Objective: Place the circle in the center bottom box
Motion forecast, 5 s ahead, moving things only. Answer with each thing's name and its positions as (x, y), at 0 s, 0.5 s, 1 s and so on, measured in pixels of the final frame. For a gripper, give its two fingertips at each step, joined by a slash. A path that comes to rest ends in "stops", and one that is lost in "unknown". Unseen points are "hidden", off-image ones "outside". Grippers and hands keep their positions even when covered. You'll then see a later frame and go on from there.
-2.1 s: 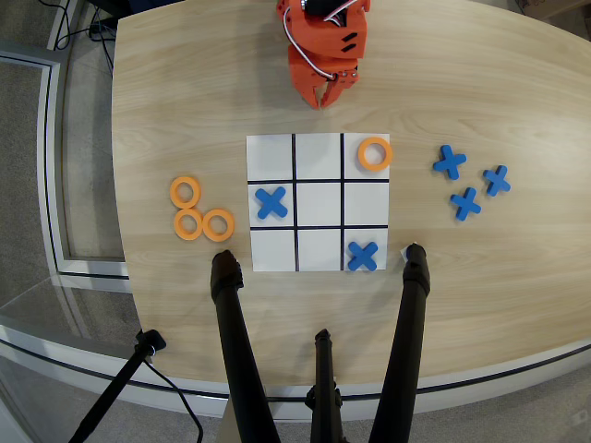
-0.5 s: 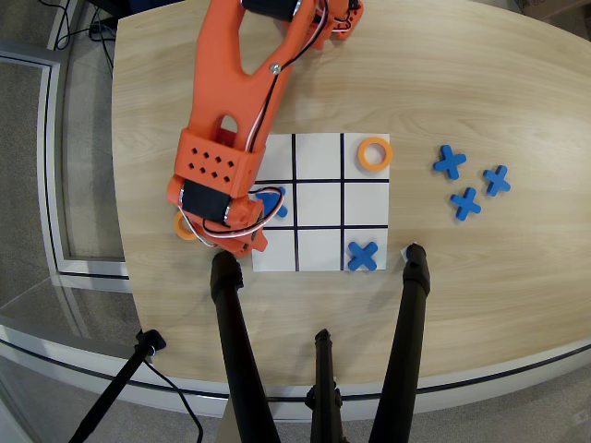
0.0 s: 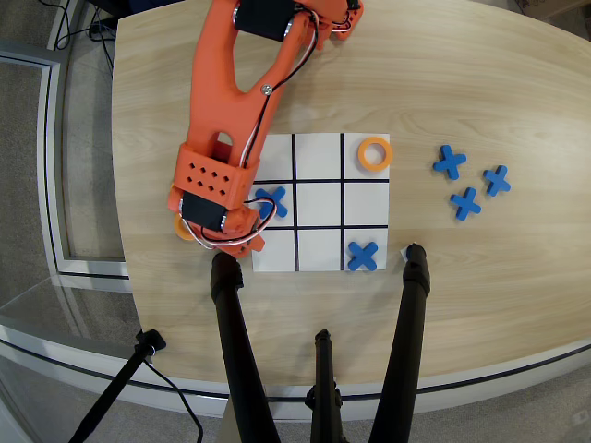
gripper: (228, 231)/(251, 244) (222, 230)/(245, 243) (221, 230)/(243, 242) (221, 226)/(242, 239) (226, 226)/(248, 238) (231, 215)/(253, 227) (227, 210)/(248, 223) (224, 199)/(244, 213) (229, 189)/(245, 203) (236, 186)/(245, 194) (236, 186)/(238, 188)

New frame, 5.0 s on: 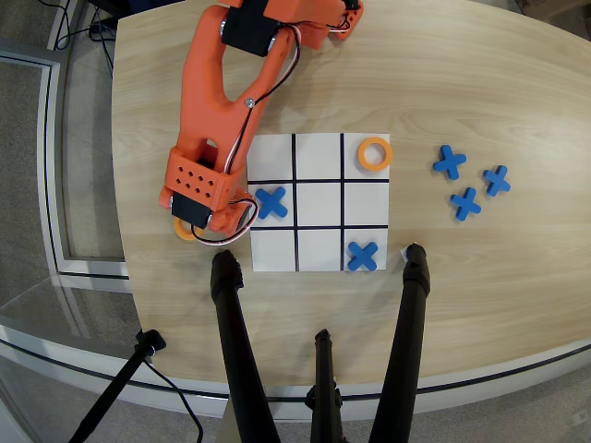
orange ring: hidden hidden (324, 205) (311, 181) (307, 158) (312, 154) stops
gripper: (236, 186)/(238, 188) (214, 211)/(216, 213) (314, 232)/(318, 233) (322, 184)/(325, 184) (319, 156)/(322, 157) (326, 156)/(329, 156) (326, 155)/(338, 156) (317, 191)/(334, 194) (299, 112)/(316, 114) (277, 106)/(277, 106) (233, 36)/(233, 36)

